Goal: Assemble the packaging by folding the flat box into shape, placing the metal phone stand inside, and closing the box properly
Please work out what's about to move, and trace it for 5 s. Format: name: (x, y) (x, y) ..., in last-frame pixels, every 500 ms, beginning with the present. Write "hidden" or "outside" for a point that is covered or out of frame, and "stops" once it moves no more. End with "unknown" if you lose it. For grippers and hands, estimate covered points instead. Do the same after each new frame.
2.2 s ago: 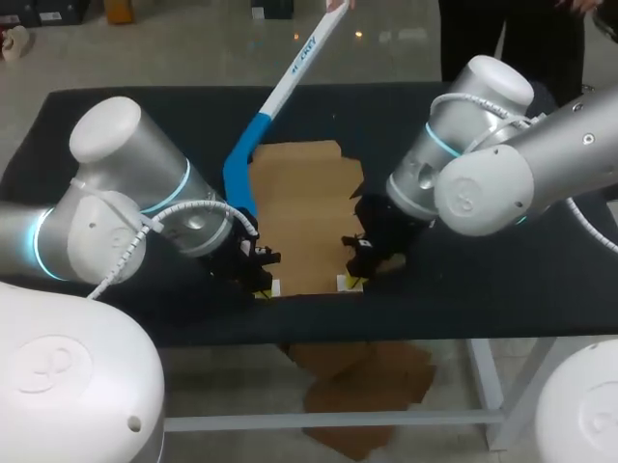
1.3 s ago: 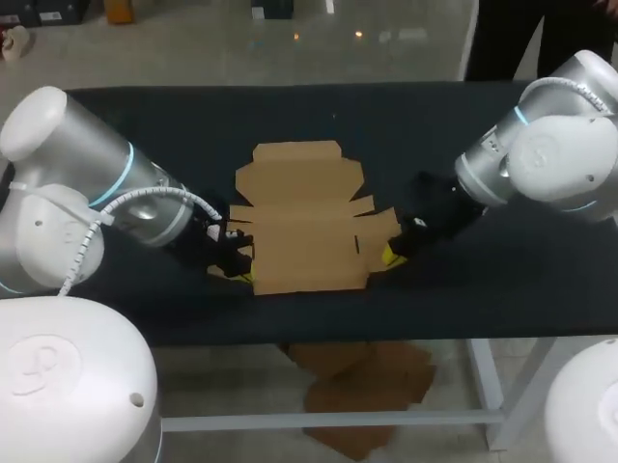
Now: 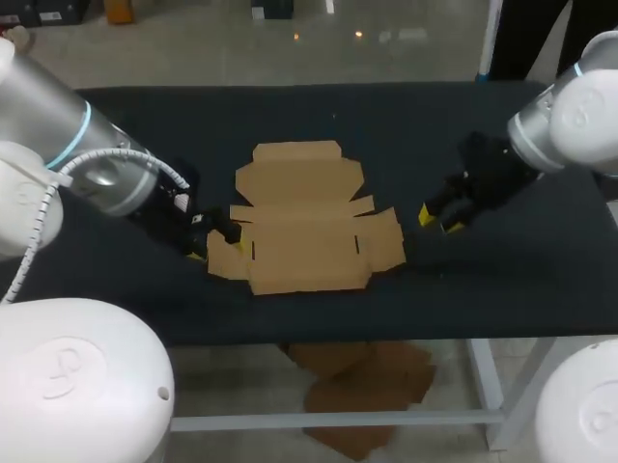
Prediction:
blue and white hockey stick: (490, 41) hidden hidden hidden (511, 34) hidden hidden hidden hidden hidden hidden
robot's left gripper: (219, 248) (214, 238) (204, 218) (202, 214) (204, 211) (214, 199) (213, 192) (209, 191) (209, 191) (213, 195) (217, 195)
robot's right gripper: (439, 223) (443, 217) (438, 196) (434, 191) (436, 189) (433, 187) (421, 189) (419, 189) (409, 186) (395, 189) (386, 195)

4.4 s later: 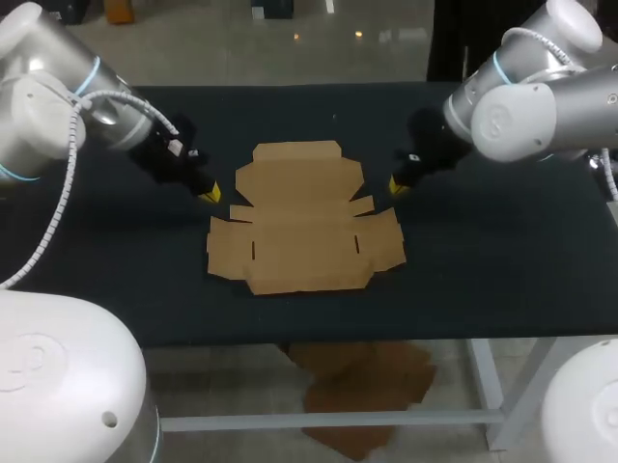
robot's left gripper: (212, 194) (217, 196) (217, 195) (215, 197) (217, 200) (215, 208) (220, 209) (228, 210) (235, 207) (240, 208) (249, 205)
robot's right gripper: (398, 188) (387, 193) (380, 198) (376, 201) (376, 202) (376, 203) (375, 203) (375, 205) (374, 204) (368, 204) (363, 203)

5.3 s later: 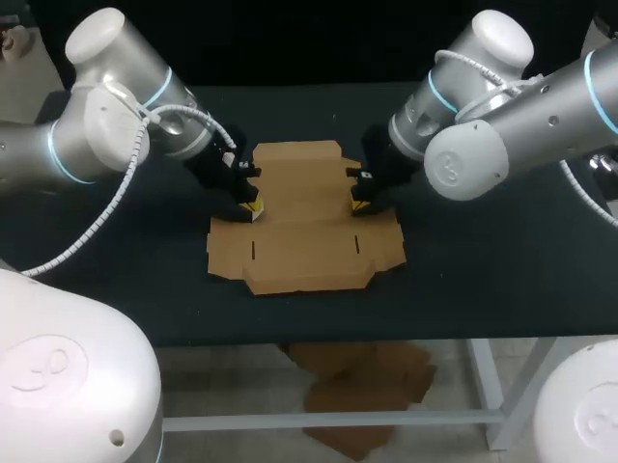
robot's left gripper: (253, 203) (258, 205) (260, 208) (262, 211) (255, 198) (240, 190) (229, 184) (220, 177) (213, 173) stops
robot's right gripper: (359, 203) (351, 205) (346, 208) (344, 210) (356, 195) (376, 189) (394, 181) (397, 172) (394, 172) (380, 170) (371, 171)

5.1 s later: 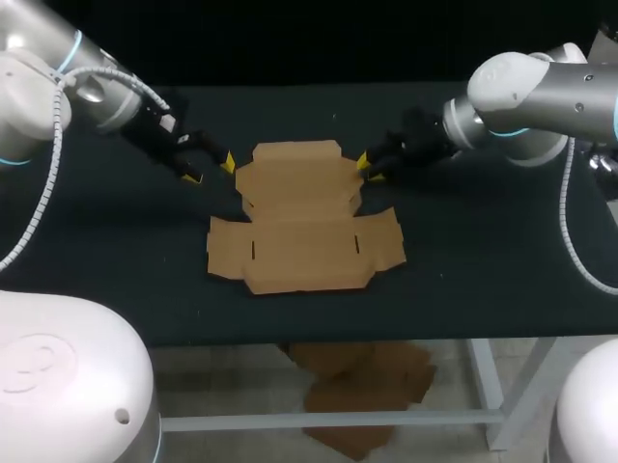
brown cardboard box: (304, 225) (304, 225) (304, 225) (303, 220) (306, 212) (308, 204) (311, 196) (308, 185) (301, 175) (296, 166) (296, 162)
robot's left gripper: (211, 170) (209, 170) (207, 171) (209, 175) (215, 174) (218, 173) (221, 151) (230, 142) (247, 132) (257, 124) (266, 119)
robot's right gripper: (369, 171) (358, 173) (351, 175) (349, 172) (358, 162) (357, 159) (362, 143) (361, 132) (358, 123) (354, 117) (355, 113)

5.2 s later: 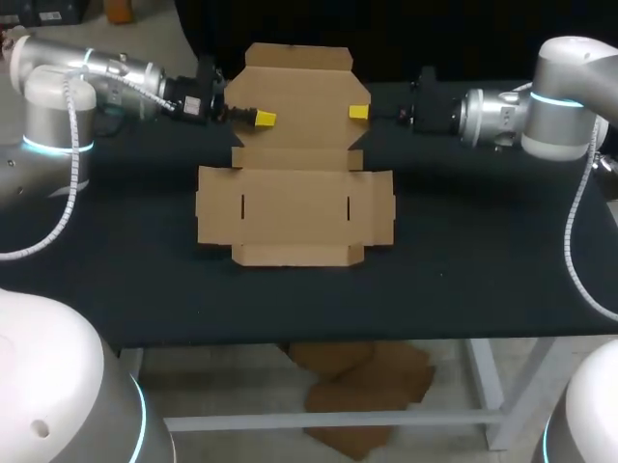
brown cardboard box: (296, 160) (296, 159) (295, 159) (296, 157) (300, 150) (305, 139) (308, 131) (309, 129) (312, 127) (317, 121) (322, 117)
robot's left gripper: (267, 118) (267, 117) (266, 116) (267, 114) (270, 108) (275, 95) (277, 89) (277, 89) (279, 87) (285, 82) (290, 82)
robot's right gripper: (356, 113) (356, 112) (355, 112) (355, 111) (380, 106) (400, 122) (407, 142) (404, 142) (401, 165) (403, 186) (403, 203)

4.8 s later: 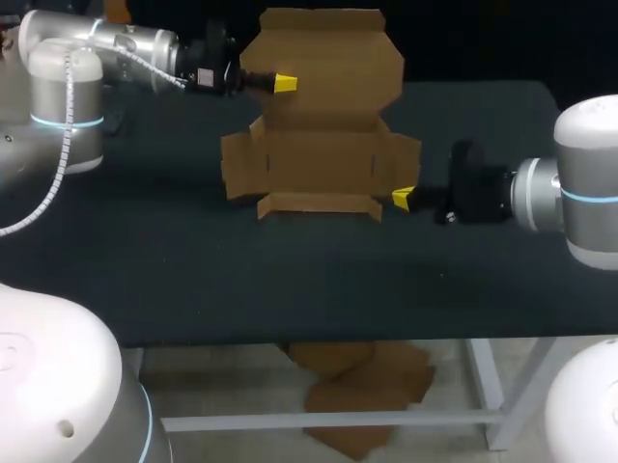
brown cardboard box: (321, 116) (323, 120) (324, 130) (323, 133) (323, 135) (322, 140) stops
robot's left gripper: (288, 81) (290, 86) (291, 96) (291, 98) (290, 100) (289, 107) stops
robot's right gripper: (403, 196) (402, 209) (397, 215) (391, 217) (376, 218) (362, 221) (357, 219) (341, 230) (332, 230) stops

